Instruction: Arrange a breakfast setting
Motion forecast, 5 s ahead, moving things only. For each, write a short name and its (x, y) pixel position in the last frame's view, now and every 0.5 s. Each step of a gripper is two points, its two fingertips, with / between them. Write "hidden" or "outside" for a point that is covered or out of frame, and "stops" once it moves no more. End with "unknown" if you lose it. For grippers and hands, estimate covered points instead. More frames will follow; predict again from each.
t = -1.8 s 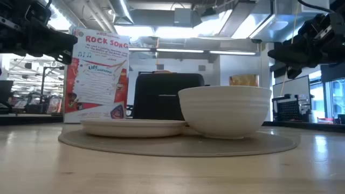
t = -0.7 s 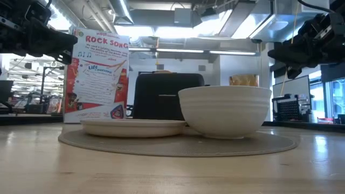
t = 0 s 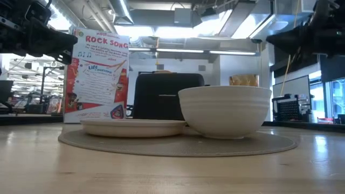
red and white cereal box: (97, 77) (97, 77) (97, 77) (97, 77) (97, 77) (97, 77) (97, 77) (97, 77) (97, 76) (99, 74) (104, 74)
robot's left gripper: (76, 39)/(76, 39) (79, 30)/(79, 30) outside (87, 7)/(88, 2) (58, 35)/(71, 30) (54, 38)/(71, 36) (67, 25)/(80, 24) (93, 25)/(94, 31) (97, 45)/(97, 46) (105, 46)/(106, 46) (107, 45)/(110, 45)
robot's right gripper: (266, 39)/(266, 39) (266, 45)/(266, 45) (267, 25)/(267, 26) (249, 9)/(249, 26) (238, 23)/(239, 41) (236, 25)/(238, 43) (236, 4)/(235, 25) outside/(224, 7) outside/(216, 18) stops

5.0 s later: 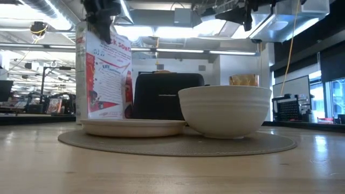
robot's left gripper: (107, 45)/(110, 45) (126, 25)/(130, 22) (90, 0)/outside (87, 34)/(99, 24) (97, 23)/(107, 15) (91, 3)/outside (87, 25)/(95, 20) (81, 37)/(92, 35) (77, 65)/(90, 61) (73, 90)/(91, 83) (78, 88)/(96, 83)
robot's right gripper: outside/(216, 17) outside/(216, 17) outside/(215, 16) outside/(215, 15) outside/(216, 17) outside/(216, 18) (214, 2)/(216, 21) (214, 3)/(217, 21) (214, 9)/(217, 26) stops

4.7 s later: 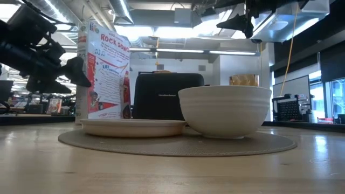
red and white cereal box: (103, 74) (104, 74) (105, 74) (109, 64) (115, 48) (121, 31) (136, 27) (151, 23) (159, 24) (166, 26) (170, 27)
robot's left gripper: (73, 91)/(92, 85) (83, 85)/(100, 79) (85, 90)/(102, 86) (93, 99)/(105, 97) (103, 85)/(111, 84) (96, 38)/(99, 39) (94, 12)/(88, 9) (121, 20)/(111, 24) (131, 24)/(119, 31) (138, 22)/(127, 30) (141, 16)/(131, 25)
robot's right gripper: (214, 8)/(217, 26) (214, 8)/(217, 26) (215, 7)/(217, 25) (214, 5)/(216, 24) (214, 3)/(216, 22) (216, 5)/(218, 22) (235, 8)/(239, 24) (241, 24)/(248, 39) (242, 25)/(248, 39) (242, 23)/(247, 38) (243, 20)/(247, 37)

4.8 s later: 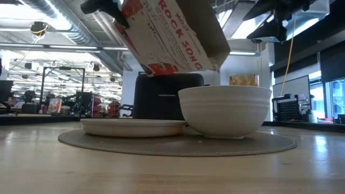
red and white cereal box: (170, 27) (170, 27) (170, 26) (170, 25) (171, 24) (169, 25) (162, 34) (148, 43) (119, 56) (104, 73) (99, 77)
robot's left gripper: (140, 18)/(130, 27) (142, 15)/(132, 25) (143, 8)/(133, 19) (145, 5)/(134, 16) (146, 5)/(135, 16) (138, 9)/(129, 20) (129, 20)/(120, 30) (111, 36)/(103, 42) (91, 33)/(90, 34) (83, 53)/(85, 52) (82, 51)/(83, 49)
robot's right gripper: (243, 21)/(247, 37) (244, 20)/(247, 37) (244, 20)/(247, 36) (244, 19)/(247, 36) (244, 19)/(247, 36) (244, 19)/(247, 36) (244, 19)/(247, 36) (241, 13)/(244, 31) (239, 10)/(242, 28) (224, 8)/(227, 27) (161, 30)/(167, 41)

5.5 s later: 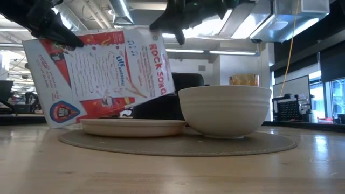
red and white cereal box: (99, 75) (110, 68) (122, 61) (122, 58) (107, 61) (100, 66) (94, 71) (91, 74) stops
shallow cream plate: (134, 128) (138, 127) (142, 126) (143, 126) (140, 127) stops
round taupe placemat: (177, 141) (182, 140) (187, 139) (190, 138) stops
robot's left gripper: (82, 51)/(83, 49) (91, 47)/(92, 45) (107, 54)/(109, 54) (107, 45)/(107, 44) (98, 41)/(98, 41) (87, 31)/(88, 31) (78, 67)/(78, 67) (83, 79)/(84, 80) (81, 68)/(88, 71) (82, 43)/(90, 47) (81, 43)/(87, 46)
robot's right gripper: (152, 26)/(153, 28) outside outside outside outside outside outside/(172, 6) (192, 29)/(195, 36) (208, 24)/(212, 33) (209, 23)/(212, 32) (211, 24)/(215, 34)

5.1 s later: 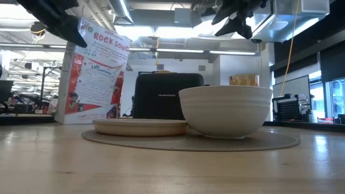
bagel half: (163, 84) (163, 84) (163, 84) (163, 84) (163, 84) (163, 84) (163, 84) (163, 77) (161, 58) (152, 48) (134, 85)
robot's left gripper: (81, 45)/(87, 47) (78, 23)/(87, 26) outside (154, 21)/(156, 17) (169, 59)/(170, 58) (165, 68)/(165, 68) (165, 75)/(165, 75) (163, 74)/(163, 74) (166, 47)/(166, 47) (153, 29)/(153, 29) (136, 85)/(136, 84)
robot's right gripper: (212, 25)/(216, 35) (213, 26)/(217, 35) (212, 20)/(215, 30) outside/(224, 7) outside/(226, 10) (228, 1)/(228, 13) (228, 2)/(228, 14) (228, 3)/(228, 15) (227, 4)/(228, 16) (226, 7)/(227, 18) (228, 16)/(228, 30)

